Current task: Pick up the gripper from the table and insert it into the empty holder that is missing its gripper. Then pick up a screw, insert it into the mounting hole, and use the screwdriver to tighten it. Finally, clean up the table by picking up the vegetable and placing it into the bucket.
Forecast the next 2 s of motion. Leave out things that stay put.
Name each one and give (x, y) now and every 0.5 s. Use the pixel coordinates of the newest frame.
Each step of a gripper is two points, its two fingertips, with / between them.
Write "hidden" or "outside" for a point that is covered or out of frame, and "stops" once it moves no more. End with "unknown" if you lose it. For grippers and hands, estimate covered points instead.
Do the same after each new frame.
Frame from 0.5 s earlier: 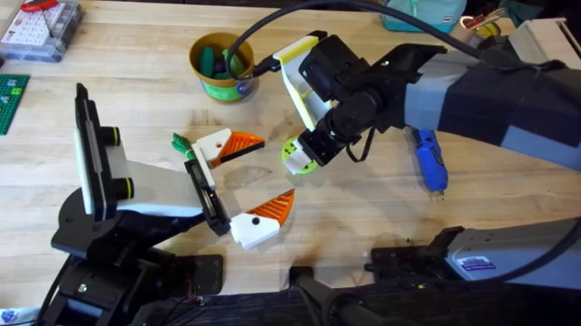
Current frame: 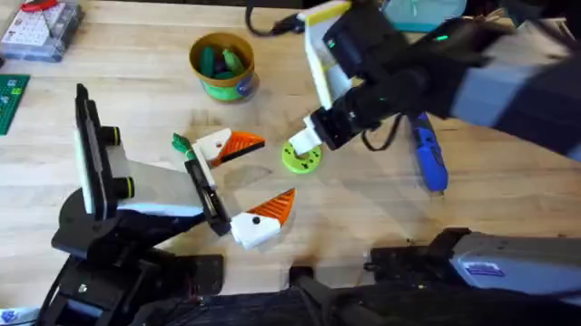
right gripper: (298, 151)/(300, 148) (297, 156)/(299, 151) (296, 176)/(299, 171) (299, 171)/(301, 166) (301, 166)/(304, 161)

